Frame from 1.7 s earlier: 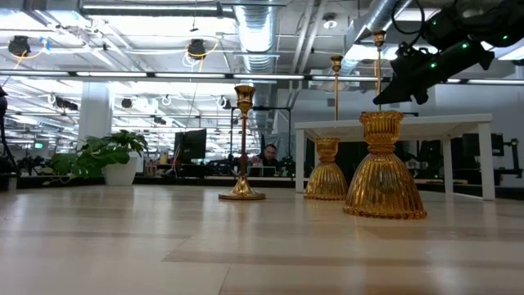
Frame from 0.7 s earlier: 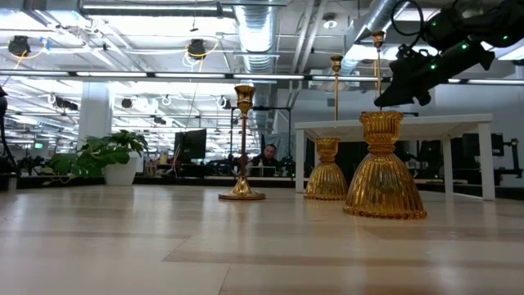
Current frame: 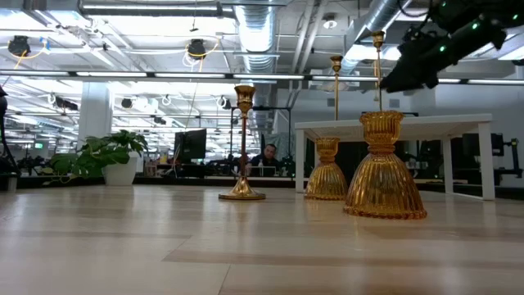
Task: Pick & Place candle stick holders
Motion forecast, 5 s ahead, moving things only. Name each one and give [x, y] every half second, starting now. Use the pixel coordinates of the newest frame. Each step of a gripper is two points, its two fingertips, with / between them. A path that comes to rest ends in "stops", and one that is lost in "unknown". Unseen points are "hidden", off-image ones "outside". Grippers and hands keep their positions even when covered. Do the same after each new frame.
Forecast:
short brass candlestick holder: [243, 143] [243, 143] [243, 143] [243, 143] [243, 143] [246, 143] [255, 103] [254, 77] [253, 55] [253, 53] [254, 50]
left gripper: outside outside [180, 108]/[173, 121] [217, 130]/[211, 143] [247, 125]/[243, 142] [251, 125]/[248, 128] [255, 82]/[252, 84] [251, 57]/[248, 60] [247, 37]/[245, 41] [248, 35]/[246, 38] [249, 32]/[247, 36]
right gripper: [380, 86]/[387, 91] [409, 64]/[415, 72] [425, 50]/[432, 60] [425, 50]/[432, 60] [425, 50]/[432, 60] [426, 50]/[432, 60] [431, 55]/[433, 66] [386, 45]/[385, 58] [344, 36]/[340, 51] [310, 34]/[306, 50] [277, 32]/[272, 49]

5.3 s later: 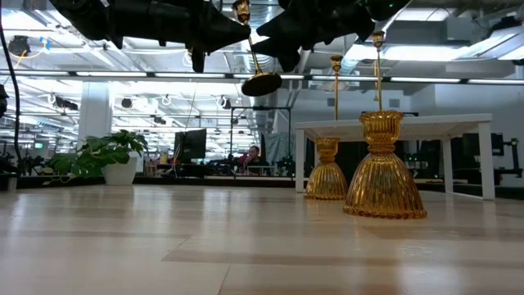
short brass candlestick holder: [254, 48] [255, 46] [255, 43] [255, 42] [255, 42] [255, 41] [261, 36] [275, 25] [342, 6] [378, 39] [414, 71]
left gripper: [250, 30]/[248, 34] [251, 26]/[249, 31] [251, 23]/[249, 27] [251, 22]/[249, 26] [251, 22]/[249, 26] [251, 22]/[249, 26] [251, 21]/[249, 28] [250, 20]/[248, 34] [238, 0]/[237, 7] [233, 0]/[233, 4] [228, 0]/[228, 1]
right gripper: [257, 31]/[251, 48] [270, 29]/[266, 45] [259, 32]/[255, 50] [251, 27]/[249, 43] [249, 29]/[249, 40] [247, 34]/[247, 40] [250, 35]/[251, 39] [264, 20]/[264, 25] [329, 0]/[331, 0] [366, 36]/[369, 37] [404, 72]/[407, 75]

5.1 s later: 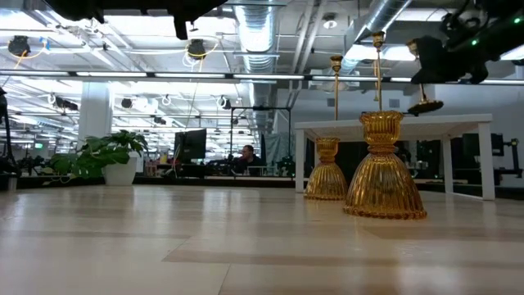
short brass candlestick holder: [422, 78] [423, 83] [425, 88] [425, 90] stops
left gripper: [227, 0]/[227, 0] [227, 0]/[227, 0] [227, 0]/[227, 0] [226, 0]/[226, 1] [226, 0]/[226, 1] [226, 0]/[226, 2] [226, 0]/[226, 2] [226, 0]/[226, 2] [226, 0]/[226, 3] [226, 0]/[226, 3] [231, 32]/[229, 40]
right gripper: [411, 79]/[414, 82] [413, 86]/[417, 88] [416, 93]/[419, 95] [416, 96]/[419, 99] [416, 100]/[419, 103] [415, 102]/[421, 105] [414, 102]/[425, 106] [413, 102]/[428, 107] [416, 96]/[431, 102] [431, 81]/[444, 86] [455, 63]/[466, 69]

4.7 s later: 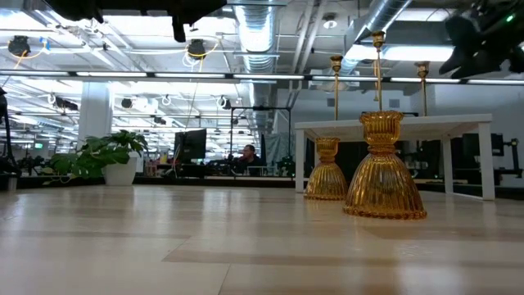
left gripper: [226, 0]/[226, 3] [234, 53]/[231, 64] [244, 98]/[239, 115] [265, 111]/[261, 126] [282, 126]/[279, 138] [300, 137]/[296, 146] [321, 145]/[313, 155] [332, 147]/[320, 157] [337, 153]/[326, 160] [337, 149]/[329, 154] [339, 148]/[330, 153]
right gripper: [440, 72]/[452, 77] [466, 57]/[476, 64] [486, 44]/[494, 54] outside outside outside outside outside outside outside outside

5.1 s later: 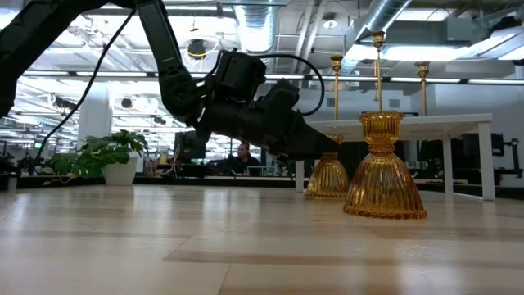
ribbed amber glass candle holder: [329, 166] [323, 74] [313, 70] [325, 88] [332, 99] [332, 102] stops
left gripper: [340, 147]/[331, 152] [327, 52]/[318, 60] [321, 54]/[312, 60] [335, 73]/[325, 78] [343, 86]/[332, 89] [342, 88]/[332, 92] [341, 90]/[330, 93] [340, 91]/[328, 94] [341, 90]/[326, 94] [340, 85]/[322, 91] [330, 63]/[313, 69]

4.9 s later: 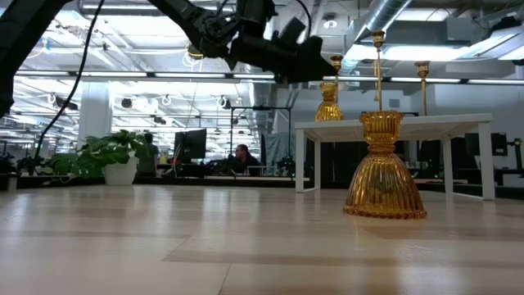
left gripper: [336, 73]/[318, 79] [305, 21]/[291, 30] outside outside outside [215, 7]/[219, 32] [226, 64]/[234, 92] [302, 120]/[298, 141] [354, 127]/[341, 149] [373, 120]/[362, 146] [379, 117]/[364, 143]

